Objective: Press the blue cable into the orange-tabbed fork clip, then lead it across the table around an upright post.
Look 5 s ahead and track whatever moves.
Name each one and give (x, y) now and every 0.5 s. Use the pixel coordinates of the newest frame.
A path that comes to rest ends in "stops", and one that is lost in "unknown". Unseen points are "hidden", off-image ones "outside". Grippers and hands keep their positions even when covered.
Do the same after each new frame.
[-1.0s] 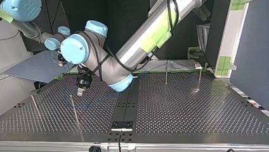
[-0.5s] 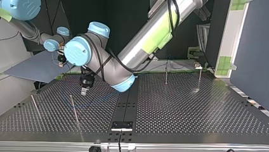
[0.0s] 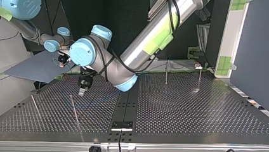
robot's left gripper: (82, 91) (77, 93) (77, 92) (88, 101) (103, 115) (107, 116) (108, 114) (114, 108) (115, 94) (118, 82) (123, 71)

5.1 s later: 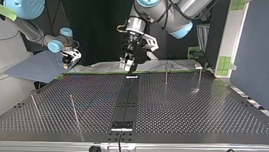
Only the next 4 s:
robot's left gripper: (125, 69) (134, 58) (142, 46) (144, 40) stops

